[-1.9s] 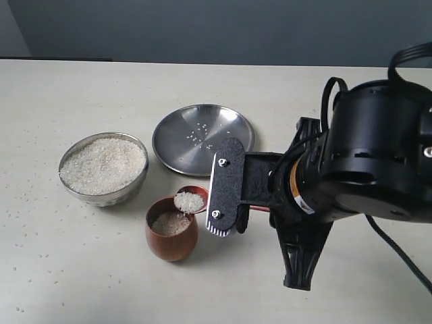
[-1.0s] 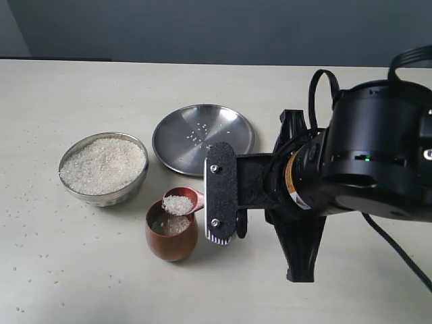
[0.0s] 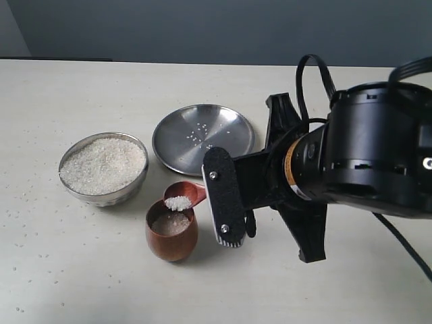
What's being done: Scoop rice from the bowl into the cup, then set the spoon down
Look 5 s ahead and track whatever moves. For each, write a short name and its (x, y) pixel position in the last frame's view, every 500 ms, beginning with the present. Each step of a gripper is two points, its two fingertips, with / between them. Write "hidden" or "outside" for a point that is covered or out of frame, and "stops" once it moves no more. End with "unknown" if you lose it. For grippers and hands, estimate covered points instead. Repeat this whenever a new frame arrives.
red wooden spoon: (207, 192) (190, 204) (209, 183) (210, 153) (206, 121) (201, 88) (205, 109) (200, 133) (196, 140) stops
robot's right gripper: (273, 189)/(269, 174) (254, 187)/(248, 172) (275, 163)/(270, 150) (273, 161)/(269, 147) (258, 140)/(265, 128) (227, 120)/(237, 115) (216, 150)/(224, 147) (205, 161)/(215, 158) (203, 135)/(223, 129) (273, 104)/(273, 104) (402, 163)/(402, 163)

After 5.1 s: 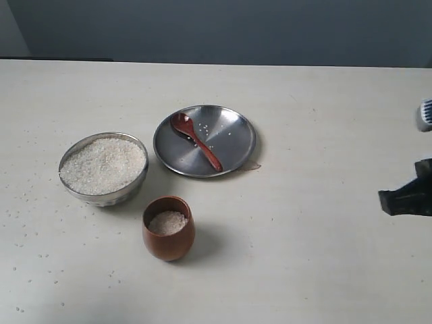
robot's right gripper: (421, 171)/(422, 170) outside outside outside outside outside outside outside outside outside outside

